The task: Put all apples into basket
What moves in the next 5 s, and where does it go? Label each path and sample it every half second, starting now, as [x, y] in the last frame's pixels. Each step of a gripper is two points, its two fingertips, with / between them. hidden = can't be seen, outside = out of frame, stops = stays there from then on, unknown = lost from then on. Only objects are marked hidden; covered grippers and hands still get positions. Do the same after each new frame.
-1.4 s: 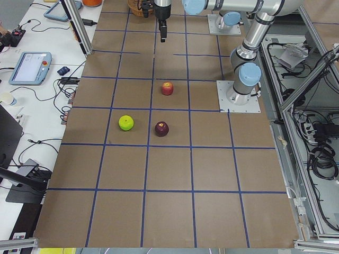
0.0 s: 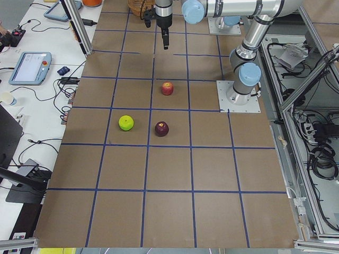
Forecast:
red-yellow apple: [167, 88] [167, 88] [167, 88] [167, 88] [163, 82] [159, 75] [154, 69] [153, 63] [151, 57] [150, 52] [150, 52]
robot's left gripper: [166, 49]/[164, 38] [170, 81]/[169, 69] [173, 92]/[173, 79] [170, 93]/[170, 80] [166, 95]/[166, 82] [164, 93]/[164, 83] [154, 75]/[153, 65] [152, 57]/[151, 48] [151, 57]/[150, 47] [142, 62]/[141, 51] [136, 91]/[139, 80]
robot's right gripper: outside outside outside outside outside outside outside outside outside outside [156, 13]/[158, 6]

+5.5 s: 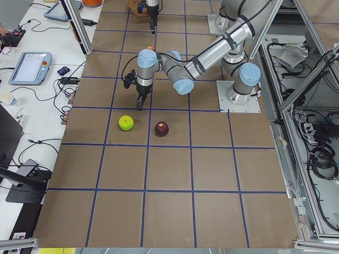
red-yellow apple: [150, 52] [150, 52] [150, 52] [149, 50] [147, 44] [145, 39] hidden hidden hidden hidden hidden
dark red apple: [162, 129] [162, 129] [162, 129] [162, 129] [162, 129] [162, 129] [155, 111] [148, 90] [140, 70] [141, 68] [142, 66]
robot's left gripper: [140, 110]/[144, 98] [153, 126]/[157, 114] [161, 136]/[164, 123] [159, 134]/[162, 121] [158, 133]/[162, 119] [159, 134]/[162, 121] [157, 131]/[160, 120] [145, 103]/[145, 92] [141, 75]/[138, 65] [140, 69]/[138, 60] [141, 69]/[138, 61]
robot's right gripper: [154, 34]/[156, 27] [151, 49]/[154, 42] [151, 54]/[153, 46] [151, 53]/[153, 45] [149, 56]/[152, 49] [146, 48]/[148, 42] [136, 18]/[140, 13] outside outside outside outside

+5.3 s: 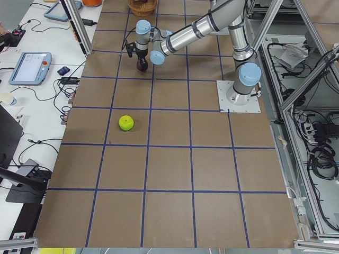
dark red apple: [142, 65] [143, 70] [146, 73] [149, 76] [146, 75] [144, 75] stops
robot's left gripper: [142, 70]/[140, 62] [145, 74]/[142, 64] [143, 81]/[142, 71] [142, 102]/[143, 90] [131, 123]/[134, 109] [119, 136]/[123, 122] [115, 135]/[119, 121] [115, 127]/[119, 113] [118, 126]/[121, 112] [122, 130]/[125, 116] [125, 129]/[128, 117]
robot's right gripper: outside outside [142, 0]/outside [141, 17]/[144, 11] [141, 36]/[145, 30] [147, 54]/[150, 48] [148, 62]/[155, 57] [145, 66]/[156, 62] [141, 71]/[153, 68] [141, 73]/[153, 70] [138, 73]/[150, 71]

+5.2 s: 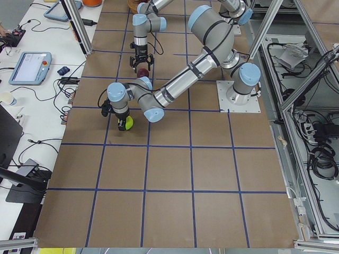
dark red apple: [143, 75] hidden hidden hidden hidden [139, 17] [140, 14] [141, 8] [142, 2] [142, 2] hidden
green apple: [126, 123] [127, 119] [128, 116] [129, 109] [131, 95] [134, 81] [137, 74] [141, 74] [144, 74] stops
robot's left gripper: [124, 129]/[127, 117] [125, 123]/[128, 112] [126, 121]/[129, 109] [126, 120]/[129, 108] [126, 115]/[129, 103] [131, 90]/[132, 79] [138, 74]/[138, 64] [143, 77]/[142, 67] [146, 78]/[145, 68] [141, 72]/[139, 61] [138, 73]/[139, 61]
robot's right gripper: [137, 73]/[149, 71] [137, 75]/[149, 73] [138, 76]/[149, 74] [137, 68]/[147, 66] [139, 50]/[147, 45] [138, 31]/[144, 24] [138, 7]/[142, 0] outside outside outside outside

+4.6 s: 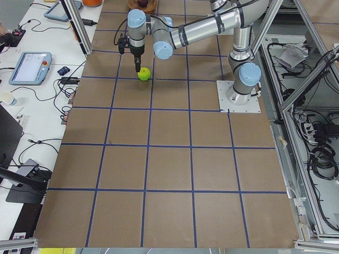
green apple: [144, 74] [144, 74] [144, 74] [144, 74] [144, 74] [144, 74] [144, 74] [144, 73] [143, 72] [142, 66] [139, 41]
robot's left gripper: [138, 72]/[137, 60] [141, 75]/[142, 62] [150, 70]/[148, 58] [151, 56]/[150, 44] [152, 57]/[150, 46] [152, 59]/[149, 47] [152, 60]/[149, 48] [151, 61]/[148, 49] [152, 59]/[149, 47] stops
robot's right gripper: outside outside [138, 10]/[140, 4] [137, 28]/[142, 22] [137, 49]/[144, 43] [140, 63]/[148, 57] [140, 68]/[149, 62] [139, 73]/[148, 67] [140, 77]/[149, 71] [138, 73]/[146, 67] [134, 47]/[141, 41]

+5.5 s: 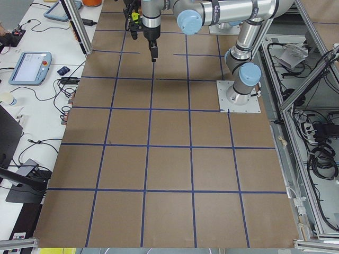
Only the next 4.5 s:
green apple: [136, 18] [136, 2] hidden hidden [142, 5] [142, 5] [142, 5] [142, 5] hidden hidden
robot's left gripper: [154, 62]/[151, 49] [155, 51]/[154, 40] [159, 39]/[160, 29] [162, 38]/[162, 28] [162, 39]/[162, 29] [161, 39]/[161, 29] [161, 39]/[160, 29] [160, 39]/[159, 29] stops
robot's right gripper: [133, 24]/[138, 18] [135, 3]/outside outside [142, 1]/outside [140, 2]/outside outside outside [155, 3]/outside [165, 0]/outside outside

